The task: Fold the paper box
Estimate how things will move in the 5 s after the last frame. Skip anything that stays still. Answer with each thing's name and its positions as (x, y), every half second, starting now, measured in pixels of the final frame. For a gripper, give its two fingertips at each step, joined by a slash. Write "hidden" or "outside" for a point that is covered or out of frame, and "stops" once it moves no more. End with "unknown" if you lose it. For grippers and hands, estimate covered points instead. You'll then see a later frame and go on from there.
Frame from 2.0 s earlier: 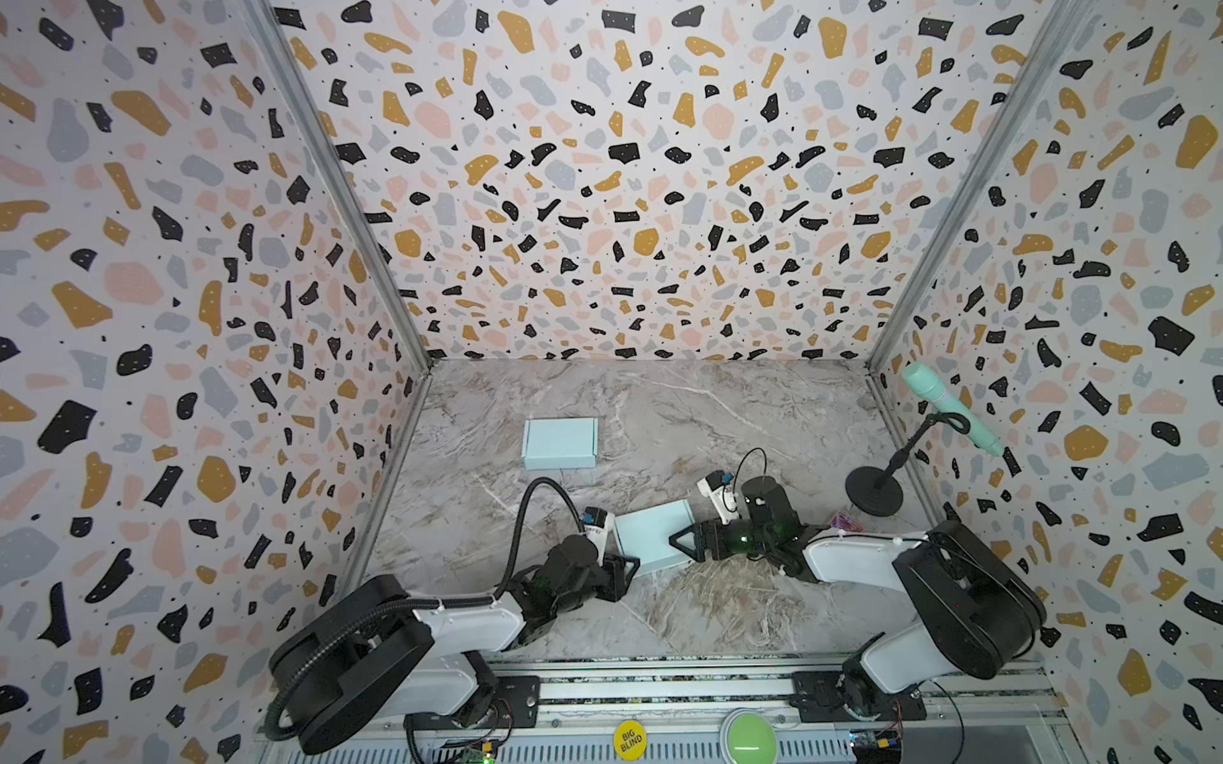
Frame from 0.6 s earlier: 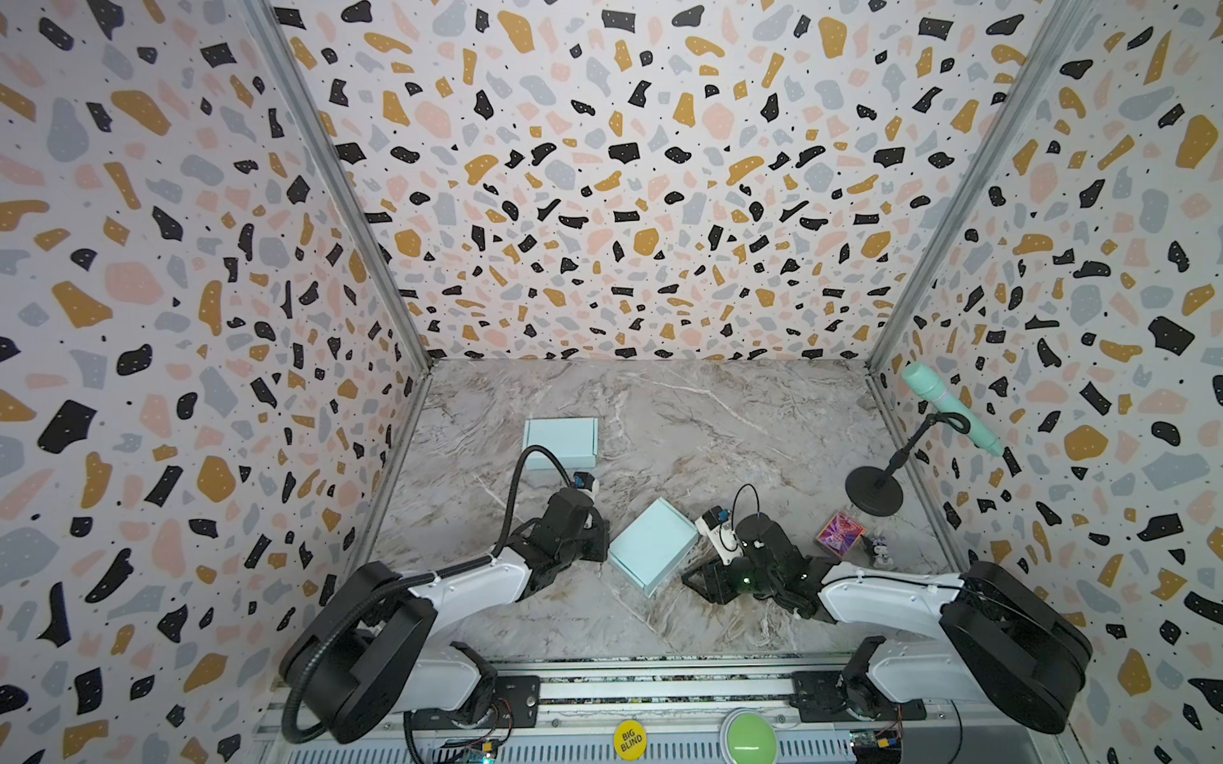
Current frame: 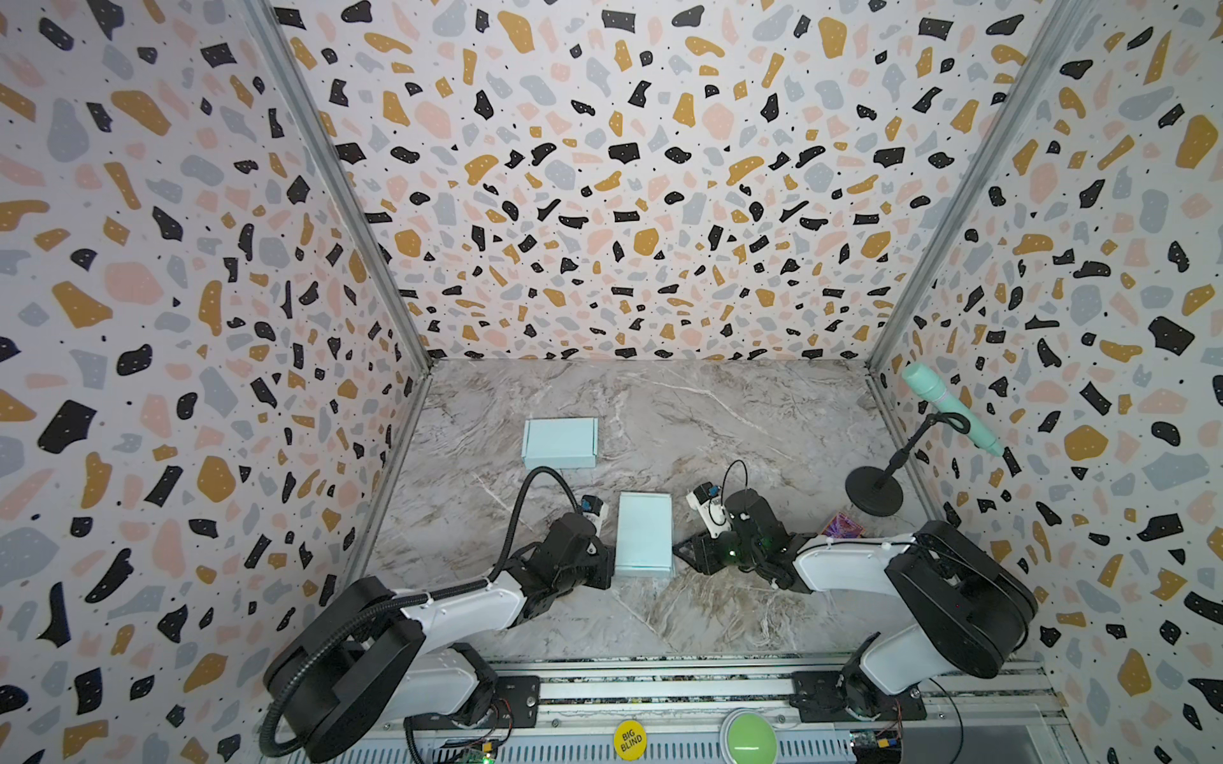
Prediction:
robot's left gripper: (615, 556)/(615, 556) (616, 564)/(616, 564) (617, 568)/(617, 568) (617, 576)/(617, 576) (619, 580)/(619, 580) (617, 580)/(617, 580) (594, 561)/(597, 561) (612, 549)/(615, 550) (616, 547)/(619, 548) (610, 524)/(614, 524) (618, 519)/(622, 519)
robot's right gripper: (671, 548)/(682, 544) (682, 556)/(692, 551) (685, 565)/(691, 562) (675, 570)/(679, 568) (672, 570)/(675, 569) (670, 575)/(673, 573) (688, 559)/(692, 558) (676, 542)/(680, 541) (675, 542)/(678, 540) (685, 518)/(689, 517) (674, 512)/(678, 511)

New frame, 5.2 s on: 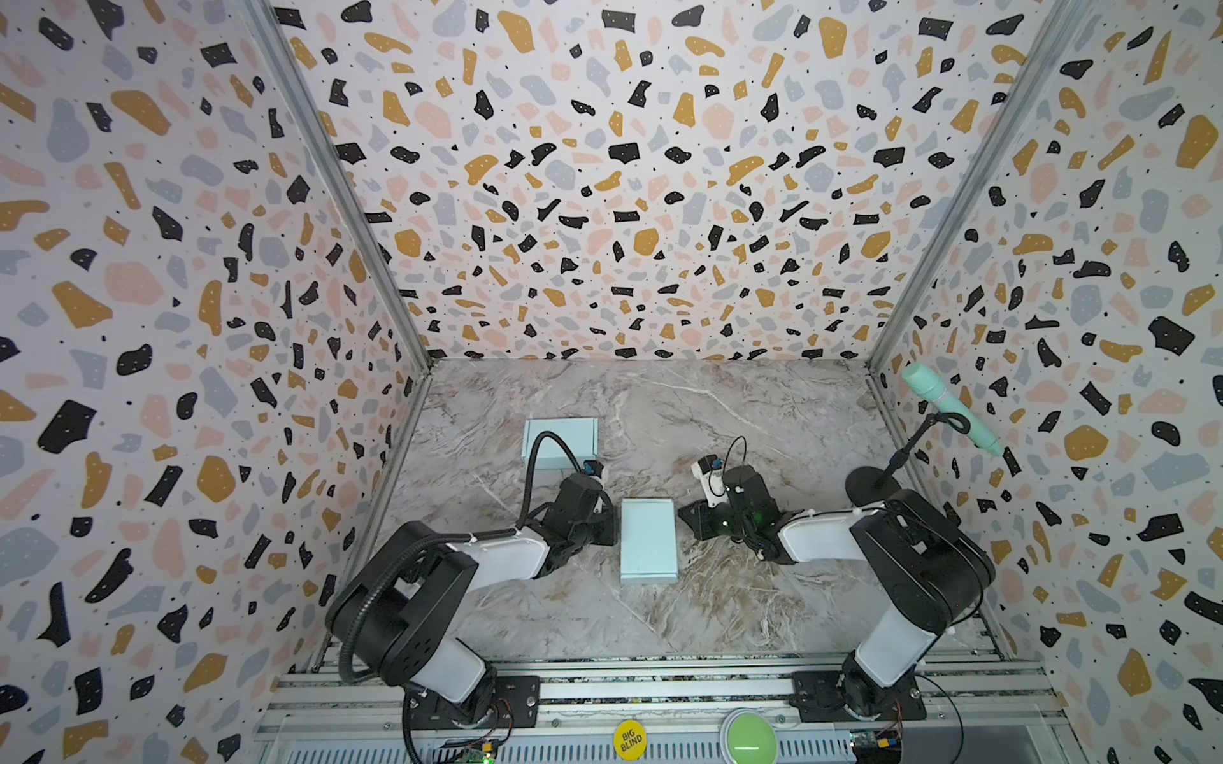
light blue paper box: (648, 541) (648, 541) (648, 541) (648, 541) (648, 541) (651, 541) (656, 550) (659, 562) (657, 564) (656, 564) (663, 537)
robot's left gripper: (612, 517)/(616, 517) (589, 540)/(606, 541) (600, 575)/(642, 586) (627, 602)/(668, 622) (635, 587)/(677, 603) (626, 573)/(666, 583) (618, 563)/(657, 571) (613, 559)/(653, 566) (606, 573)/(638, 576) (615, 575)/(638, 577) (621, 559)/(644, 561)
robot's right gripper: (680, 510)/(684, 509) (684, 497)/(703, 493) (665, 466)/(696, 456) (637, 490)/(661, 477) (636, 499)/(655, 488) (652, 512)/(667, 502) (672, 536)/(687, 526) (679, 555)/(694, 545) (680, 562)/(694, 553) (679, 563)/(691, 556) (682, 550)/(694, 545)

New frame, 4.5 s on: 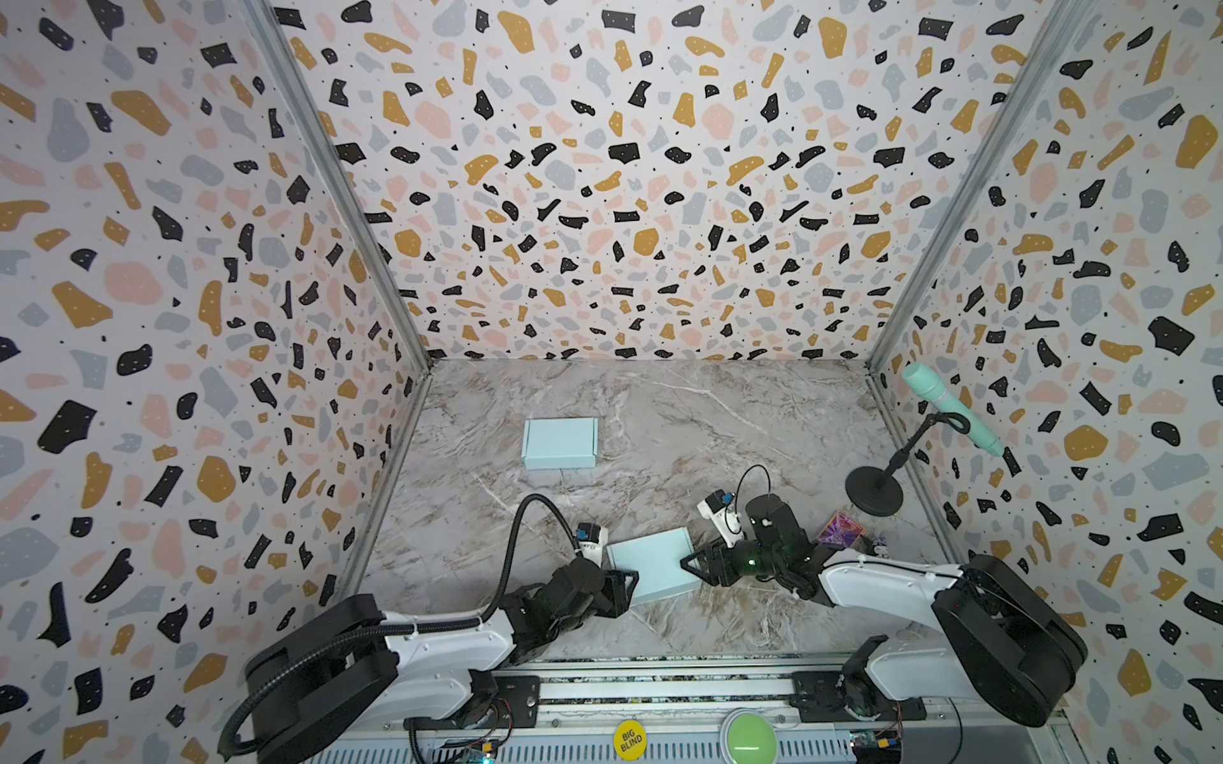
light blue paper box: (655, 565) (662, 539) (669, 512) (668, 470) (667, 441) stops
robot's left gripper: (615, 575)/(638, 578) (621, 561)/(643, 563) (630, 519)/(652, 520) (633, 469)/(654, 468) (636, 441)/(655, 439) (637, 436)/(655, 435) (636, 436)/(657, 434) (633, 437)/(662, 435) (633, 437)/(666, 435) (618, 429)/(657, 427) (543, 441)/(594, 440)
robot's right gripper: (679, 562)/(691, 556) (682, 553)/(694, 547) (686, 508)/(700, 506) (683, 457)/(697, 458) (685, 430)/(697, 432) (685, 430)/(697, 431) (684, 431)/(698, 432) (679, 427)/(697, 428) (679, 424)/(702, 426) (692, 420)/(720, 421) (715, 456)/(747, 451)

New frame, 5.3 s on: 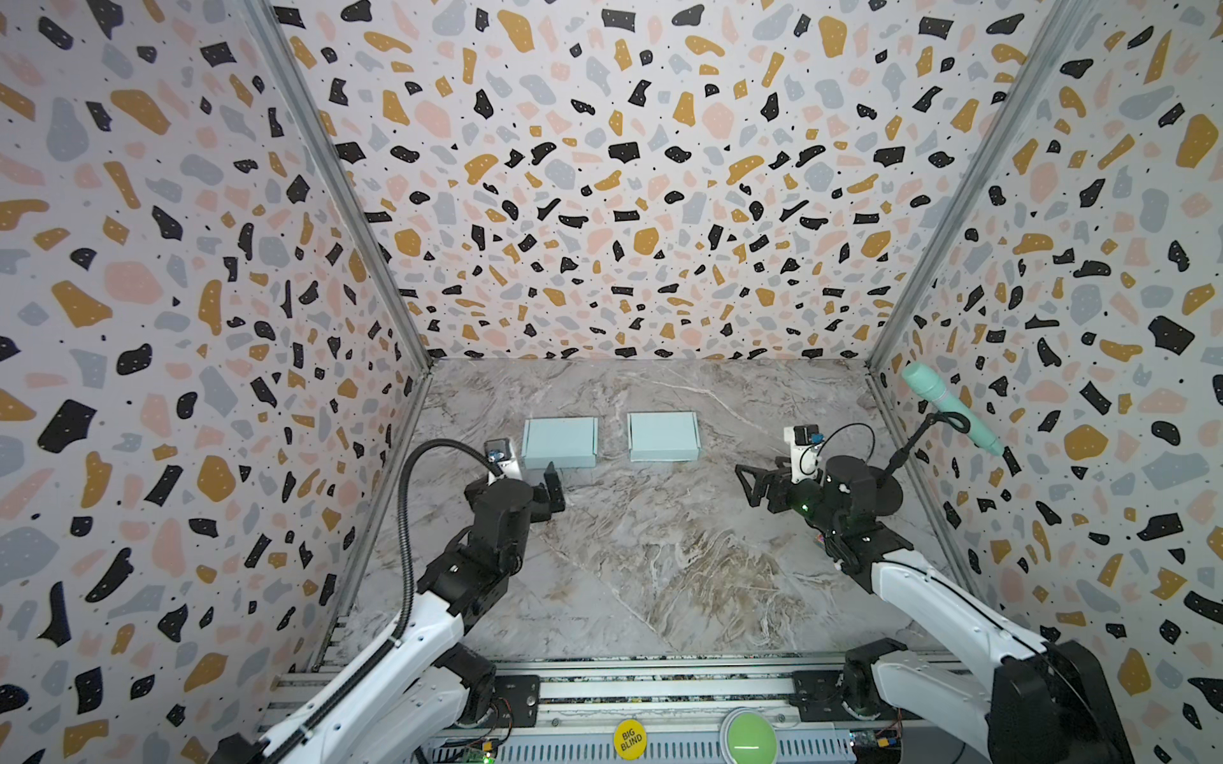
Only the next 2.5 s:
robot's left gripper: (495, 474)/(549, 466) (445, 515)/(499, 491) (424, 535)/(478, 508) (426, 530)/(479, 503) (426, 514)/(478, 491) (439, 495)/(490, 476)
robot's right gripper: (740, 468)/(777, 461) (786, 475)/(833, 474) (789, 494)/(839, 490) (789, 499)/(839, 497) (795, 485)/(846, 483) (807, 461)/(855, 465)

